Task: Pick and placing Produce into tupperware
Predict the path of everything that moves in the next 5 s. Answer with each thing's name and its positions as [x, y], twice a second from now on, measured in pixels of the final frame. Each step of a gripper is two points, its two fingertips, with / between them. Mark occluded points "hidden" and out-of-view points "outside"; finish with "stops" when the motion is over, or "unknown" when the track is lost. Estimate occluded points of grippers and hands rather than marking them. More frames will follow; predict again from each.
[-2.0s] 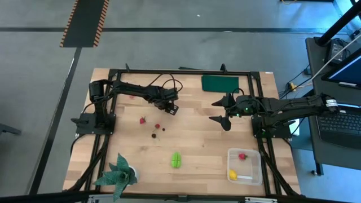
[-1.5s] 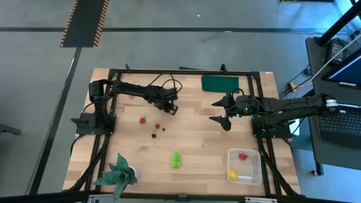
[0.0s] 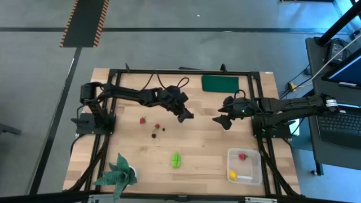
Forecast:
robot's left gripper: [193, 115]/[194, 117] [199, 123]/[199, 125] [201, 128]/[201, 130] [200, 127]/[201, 130] [200, 126]/[201, 130] [200, 119]/[200, 123] [179, 104]/[180, 110] [175, 107]/[176, 113] stops
robot's right gripper: [213, 120]/[218, 111] [215, 124]/[219, 116] [215, 125]/[221, 118] [215, 125]/[221, 118] [215, 125]/[221, 118] [217, 131]/[219, 120] [218, 130]/[218, 116] [212, 134]/[212, 120] [211, 137]/[210, 124] stops

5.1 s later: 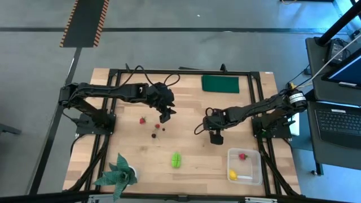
robot's right gripper: [211, 136]/[212, 123] [210, 139]/[210, 126] [211, 140]/[212, 128] [211, 139]/[211, 130] [211, 138]/[212, 130] [212, 136]/[212, 133] [219, 138]/[220, 134] [231, 148]/[233, 146] [236, 155]/[238, 152] [237, 157]/[239, 154] [236, 159]/[239, 154]

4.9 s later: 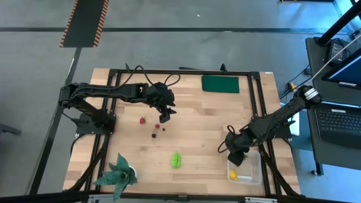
robot's left gripper: [175, 106]/[176, 112] [176, 106]/[176, 113] [177, 111]/[177, 118] [179, 119]/[179, 126] [178, 121]/[178, 128] [179, 120]/[177, 132] [172, 121]/[172, 133] [168, 122]/[167, 134] [166, 128]/[164, 138] [164, 125]/[163, 135] [164, 126]/[163, 135]
robot's right gripper: [236, 158]/[239, 154] [228, 152]/[230, 146] [212, 126]/[215, 120] [208, 115]/[211, 109] stops

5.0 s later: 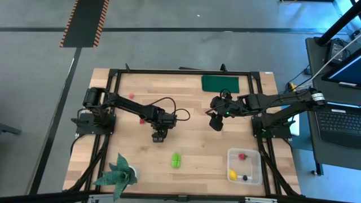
robot's left gripper: [164, 126]/[163, 135] [165, 127]/[164, 135] [165, 127]/[165, 134] [165, 128]/[165, 133] [165, 129]/[165, 131] [165, 129]/[164, 131] [178, 125]/[178, 126] [195, 119]/[195, 120] [205, 124]/[205, 126] stops
robot's right gripper: [208, 114]/[210, 108] [207, 114]/[210, 108] [207, 114]/[210, 108] [207, 114]/[210, 108] [207, 114]/[210, 108] [207, 114]/[210, 108] [208, 114]/[211, 108] [220, 107]/[223, 101] [222, 104]/[226, 99] stops

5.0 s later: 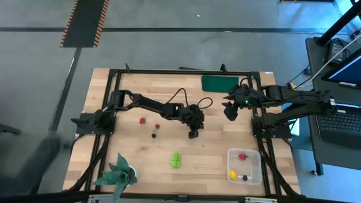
robot's left gripper: [204, 125]/[204, 128] [204, 121]/[204, 125] [177, 104]/[178, 108] [162, 106]/[163, 110] [151, 113]/[152, 116] [152, 118]/[152, 121] stops
robot's right gripper: [222, 104]/[226, 99] [222, 104]/[226, 99] [216, 108]/[219, 102] [205, 122]/[206, 112] [203, 130]/[205, 119] [202, 135]/[202, 124] [201, 134]/[201, 125] [202, 134]/[202, 127] [202, 134]/[203, 127] [202, 132]/[202, 129] [207, 132]/[207, 130]

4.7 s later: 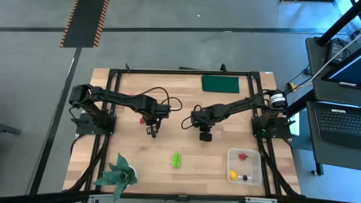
robot's left gripper: [153, 119]/[153, 121] [153, 119]/[154, 121] [155, 119]/[155, 121] [158, 119]/[159, 121] [158, 119]/[158, 121] [158, 119]/[159, 121] [159, 117]/[159, 119] [158, 113]/[160, 122] [158, 117]/[160, 126] [154, 119]/[157, 126] [158, 120]/[162, 127]
robot's right gripper: [202, 131]/[202, 129] [214, 134]/[215, 132] [231, 149]/[232, 148] [235, 154]/[237, 152] [235, 162]/[236, 160] [238, 166]/[241, 162] [225, 141]/[229, 135] [213, 119]/[216, 113] [212, 113]/[216, 107] [210, 113]/[213, 107] [210, 113]/[212, 107]

